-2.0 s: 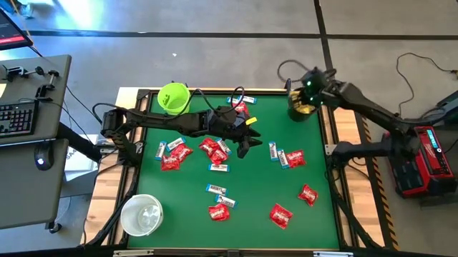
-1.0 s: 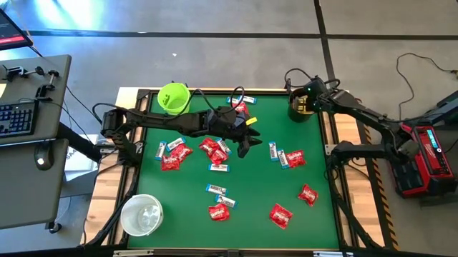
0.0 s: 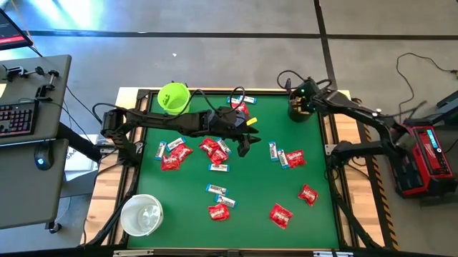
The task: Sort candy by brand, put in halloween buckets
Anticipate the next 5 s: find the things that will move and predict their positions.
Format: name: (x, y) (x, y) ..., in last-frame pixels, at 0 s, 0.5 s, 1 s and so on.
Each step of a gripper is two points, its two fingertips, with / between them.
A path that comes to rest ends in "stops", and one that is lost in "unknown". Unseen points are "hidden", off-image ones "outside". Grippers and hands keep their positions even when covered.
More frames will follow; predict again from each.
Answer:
robot's left gripper: (259, 133)/(261, 139) (259, 132)/(261, 139) (256, 133)/(258, 139) (251, 138)/(252, 141) (241, 136)/(242, 138) (237, 130)/(237, 130) (238, 131)/(239, 133) (239, 139)/(240, 141) (241, 149)/(241, 149) (238, 164)/(238, 164) (235, 167)/(235, 167)
robot's right gripper: (303, 105)/(304, 105) (303, 108)/(306, 108) (300, 92)/(305, 91) (294, 105)/(294, 105) (279, 119)/(279, 118) (276, 139)/(276, 139) (277, 160)/(277, 160) (297, 179)/(297, 179) (303, 193)/(303, 186) (304, 196)/(300, 190) (303, 195)/(302, 193)

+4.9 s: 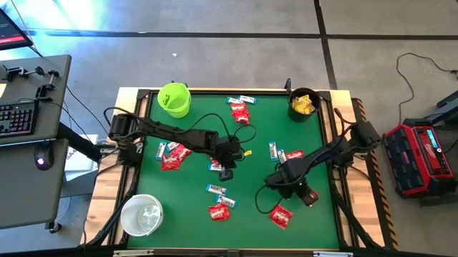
red Skittles packet: (308, 195) (300, 193) (280, 174) (261, 147) (257, 140) (256, 138) (252, 131) (232, 108) (211, 86) (186, 74) (177, 77)
robot's left gripper: (236, 167)/(236, 167) (236, 165)/(236, 165) (240, 156)/(240, 156) (246, 144)/(246, 148) (251, 132)/(253, 142) (251, 136)/(252, 144) (248, 134)/(249, 134) (229, 111)/(229, 111) (202, 88)/(203, 88) (177, 76)/(177, 76) (171, 88)/(171, 88)
robot's right gripper: (304, 195)/(302, 192) (298, 196)/(298, 196) (278, 170)/(278, 170) (265, 141)/(265, 141) (263, 135)/(263, 135) (262, 133)/(262, 133) (262, 135)/(263, 134) stops

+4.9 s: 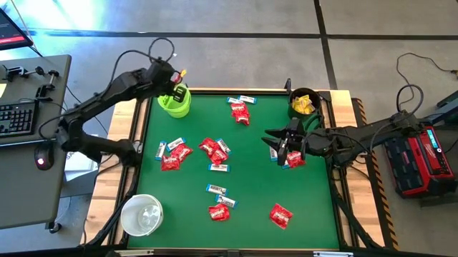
red Skittles packet: (177, 77) hidden (172, 104) stops
robot's left gripper: (171, 84)/(172, 84) (173, 96)/(173, 96) (173, 101)/(174, 101) (174, 95)/(179, 99) (190, 105)/(193, 112) (189, 133)/(191, 138) (176, 152)/(176, 152) (173, 162)/(174, 165) (177, 160)/(177, 167) (176, 163)/(176, 168) (180, 169)/(180, 170)

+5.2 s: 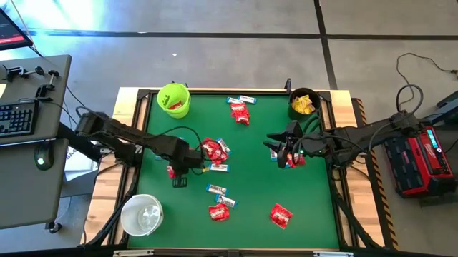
red Skittles packet: (174, 170) (177, 151) (174, 118) (169, 107) (170, 104) (173, 102) (175, 100) (177, 100) (179, 99) hidden hidden
robot's left gripper: (184, 170)/(184, 170) (186, 138)/(186, 138) (178, 108)/(178, 108) (168, 97)/(168, 97) (174, 96)/(174, 96) (176, 92)/(176, 92) (180, 91)/(180, 91) (180, 93)/(181, 93) (189, 88)/(194, 90) (197, 88)/(202, 93) (202, 110)/(206, 115)
robot's right gripper: (264, 142)/(267, 136) (264, 142)/(267, 136) (263, 140)/(266, 135) (255, 149)/(258, 144) (253, 145)/(257, 140) (253, 140)/(256, 135) (254, 123)/(259, 118) (253, 117)/(258, 113) (240, 126)/(244, 120) (243, 128)/(247, 118) (242, 125)/(246, 116)

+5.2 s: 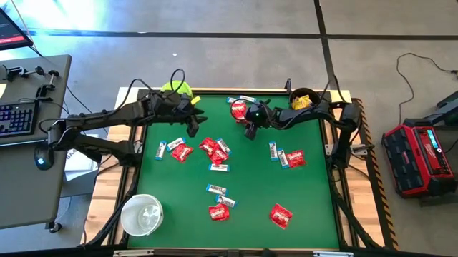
red Skittles packet: (242, 117) (235, 126) (228, 135) (224, 141) (223, 142) (221, 138) (200, 110) (178, 94) (177, 97) stops
robot's left gripper: (204, 112)/(207, 118) (206, 118)/(209, 125) (213, 126)/(213, 134) (220, 137)/(219, 146) (219, 138)/(219, 141) (214, 133)/(214, 133) (192, 109)/(192, 109) (170, 93)/(170, 93) (170, 94)/(171, 95) (175, 88)/(179, 91) (188, 81)/(192, 85)
robot's right gripper: (243, 125)/(247, 118) (243, 123)/(243, 122) (232, 136)/(232, 136) (229, 143)/(229, 143) (228, 143)/(228, 143) (229, 144)/(231, 139) (230, 144)/(233, 138) (230, 143)/(233, 136) (231, 143)/(233, 136) (232, 136)/(236, 130) (246, 116)/(251, 114)

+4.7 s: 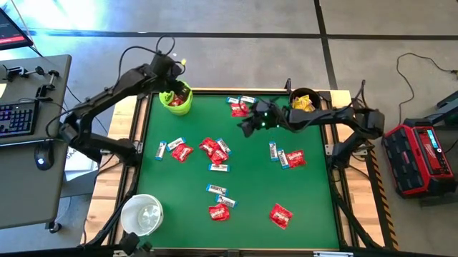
red Skittles packet: (239, 109) (239, 109) (239, 109) (236, 110) (231, 113) (229, 120) (228, 127) (228, 126) (229, 126) (228, 125) (224, 128)
robot's left gripper: (180, 83)/(185, 86) (191, 87)/(196, 90) (195, 94)/(199, 98) (198, 99)/(201, 103) (200, 103)/(203, 108) (208, 115)/(210, 121) (213, 125)/(216, 133) (216, 130)/(217, 133) (219, 133)/(219, 134) stops
robot's right gripper: (237, 125)/(242, 122) (248, 114)/(254, 114) (242, 113)/(248, 112) (242, 114)/(244, 113) (237, 115)/(237, 115) (231, 120)/(231, 120) (227, 122)/(227, 122) (234, 129)/(237, 123) (233, 130)/(234, 121) (234, 133)/(236, 126) (233, 130)/(233, 130)

